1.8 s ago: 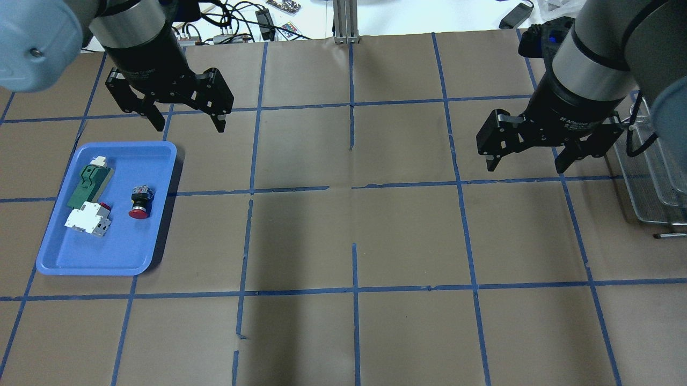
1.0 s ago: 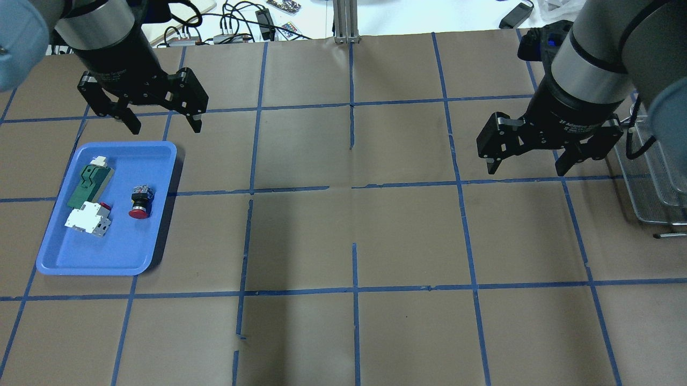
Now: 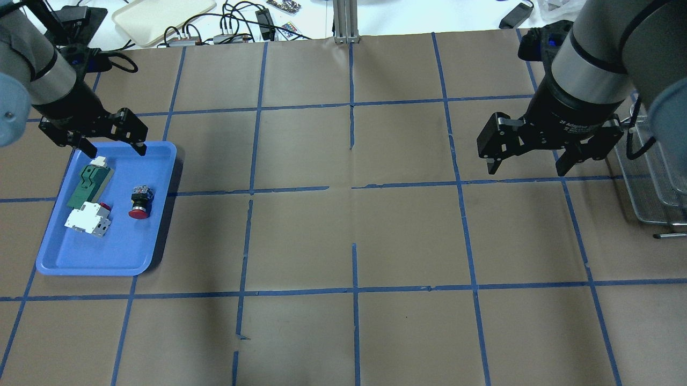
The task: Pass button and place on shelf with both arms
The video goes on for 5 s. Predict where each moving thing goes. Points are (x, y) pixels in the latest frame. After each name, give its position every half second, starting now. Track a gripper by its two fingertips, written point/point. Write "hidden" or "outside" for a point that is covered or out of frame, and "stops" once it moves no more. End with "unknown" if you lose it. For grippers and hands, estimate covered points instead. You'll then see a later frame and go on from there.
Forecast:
red push button: (140, 203) (140, 203) (140, 203) (140, 203) (140, 201) (142, 190) (144, 178) (196, 167) (287, 138) (361, 117) (401, 109)
robot's left gripper: (99, 171)/(141, 172) (111, 196)/(148, 198) (118, 207)/(153, 208) (121, 211)/(153, 212) (131, 214)/(147, 215) (126, 206)/(141, 208) (127, 188)/(136, 199) (197, 168)/(200, 183) (281, 138)/(283, 155) (347, 114)/(351, 132) (395, 116)/(401, 135)
robot's right gripper: (493, 169)/(557, 171) (494, 168)/(557, 170) (507, 157)/(572, 164) (525, 144)/(586, 161) (484, 119)/(529, 159) (459, 106)/(491, 155) (454, 100)/(480, 150) (460, 83)/(479, 135) (466, 55)/(477, 109) (466, 52)/(473, 104) (464, 50)/(469, 99)

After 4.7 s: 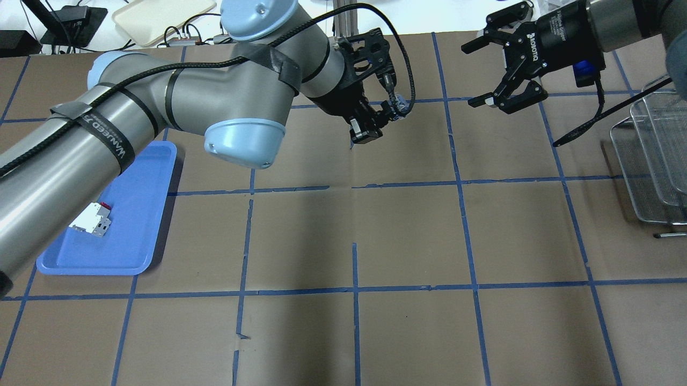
red push button: (389, 113) (410, 106) (432, 100) (443, 96) stops
robot's left gripper: (371, 117)/(376, 135) (408, 110)/(414, 129) (423, 101)/(428, 121) (428, 101)/(432, 121) stops
robot's right gripper: (466, 52)/(471, 102) (464, 47)/(467, 95) (463, 50)/(466, 98) (461, 55)/(464, 102) (468, 53)/(471, 101) (472, 63)/(477, 111) (463, 70)/(471, 119) (453, 71)/(461, 120) (448, 76)/(457, 122) (445, 80)/(452, 117) (443, 89)/(447, 111)

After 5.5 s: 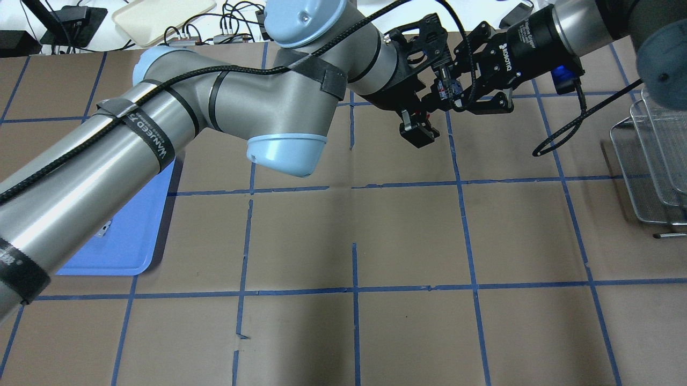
red push button: (440, 99) (451, 97) (505, 100) (614, 118) (675, 131) (686, 137) hidden hidden hidden hidden hidden
robot's left gripper: (422, 92)/(434, 134) (404, 100)/(419, 142) (327, 120)/(348, 153) (252, 121)/(278, 150) (203, 120)/(243, 142) (179, 127)/(231, 134) (162, 127)/(215, 125) (164, 135)/(217, 130) stops
robot's right gripper: (439, 86)/(442, 107) (445, 83)/(448, 105) (508, 83)/(519, 103) (626, 111)/(647, 124) outside outside outside outside outside outside outside

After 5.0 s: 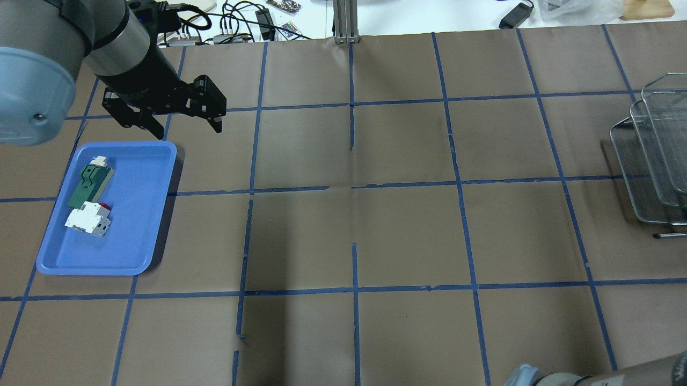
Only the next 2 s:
robot's right gripper: outside (621, 117)/(686, 121) (520, 150)/(582, 149) (490, 169)/(550, 170) (480, 170)/(540, 173)

